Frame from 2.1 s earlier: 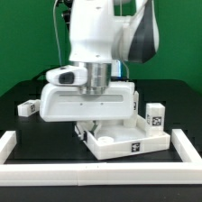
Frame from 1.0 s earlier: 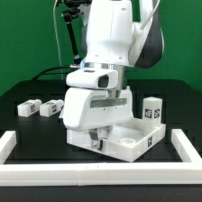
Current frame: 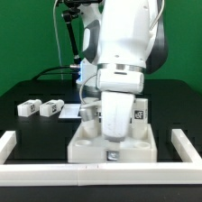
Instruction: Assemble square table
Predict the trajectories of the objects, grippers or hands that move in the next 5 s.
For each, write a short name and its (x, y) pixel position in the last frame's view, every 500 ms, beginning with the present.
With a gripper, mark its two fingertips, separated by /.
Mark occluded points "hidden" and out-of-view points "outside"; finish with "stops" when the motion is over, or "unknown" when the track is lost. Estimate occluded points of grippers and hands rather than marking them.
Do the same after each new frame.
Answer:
white square tabletop: (113, 142) (130, 144) (134, 145) (136, 144) (139, 145) (140, 145) (130, 145) stops
gripper: (116, 159)/(116, 158) (134, 164)/(134, 163) (134, 164)/(134, 163) (137, 162)/(137, 161) (142, 161)/(142, 160) (144, 162)/(144, 161) (144, 163)/(143, 160) (146, 167)/(144, 159) (145, 168)/(143, 160) (125, 124)/(127, 121) (107, 113)/(122, 113)

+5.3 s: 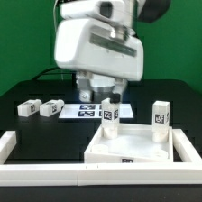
gripper: (86, 98)/(110, 100) (50, 91)/(83, 93) (51, 98)/(84, 99) (10, 100)/(39, 102) (15, 101)/(43, 103) (28, 102)/(52, 101) (35, 102)/(56, 101) (36, 104)/(56, 105) (37, 105)/(56, 105) (41, 103)/(59, 104) (39, 101)/(57, 104)

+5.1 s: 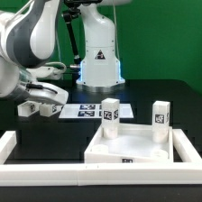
white table leg: (51, 108) (51, 108) (52, 108) (52, 109) (56, 91) (59, 82) (67, 79) (95, 87) (140, 99) (147, 110) (148, 117)
gripper: (40, 101)/(57, 103) (42, 105)/(59, 108) (46, 106)/(56, 108) (47, 106)/(55, 108) (52, 83)/(61, 83) (50, 85)/(60, 85) (55, 78)/(67, 78) (79, 83)/(91, 83) (134, 94)/(148, 93) (144, 106)/(158, 107) (144, 112)/(159, 114)

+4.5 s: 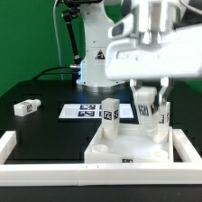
white square tabletop: (131, 145) (131, 145) (131, 145) (133, 146) (137, 147) (141, 148) stops
white table leg: (147, 110) (148, 117) (159, 123) (167, 129) (170, 133) (173, 137) stops
gripper: (144, 106)/(158, 107) (144, 112)/(159, 114) (164, 120)/(179, 122) (160, 122)/(176, 125) (158, 128)/(174, 130) (169, 132)/(185, 134) (163, 131)/(192, 134) (160, 130)/(196, 135) (156, 117)/(195, 118) (133, 120)/(170, 122) (135, 116)/(171, 118)

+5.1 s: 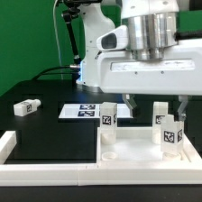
white table leg: (172, 136) (172, 136) (172, 136) (173, 136) (175, 137) (180, 138) (180, 138) (180, 138) (176, 138) (174, 138) (171, 138)
gripper: (138, 116)/(174, 118) (144, 127)/(179, 131) (150, 130)/(185, 134) (160, 131)/(174, 134) (164, 129)/(170, 134) (171, 127)/(175, 135) (169, 126)/(196, 135) (165, 130)/outside (172, 131)/(188, 134) (169, 131)/(178, 137) (164, 131)/(186, 139)

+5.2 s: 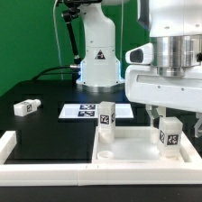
white square tabletop: (137, 147) (137, 147) (137, 147) (137, 147) (141, 148) (141, 148) (141, 148) (141, 148) (142, 148) stops
white table leg: (170, 138) (170, 138) (170, 138) (169, 138) (171, 138) (173, 139) (174, 139) (174, 139) (175, 139) stops
gripper: (161, 128)/(192, 134) (157, 131)/(194, 134) (158, 132)/(183, 133) (163, 132)/(179, 134) (166, 131)/(176, 135) (170, 131)/(172, 136) (165, 131)/(188, 138) (161, 133)/(196, 138) (164, 134)/(195, 136) (169, 133)/(183, 136) (175, 132)/(179, 138)

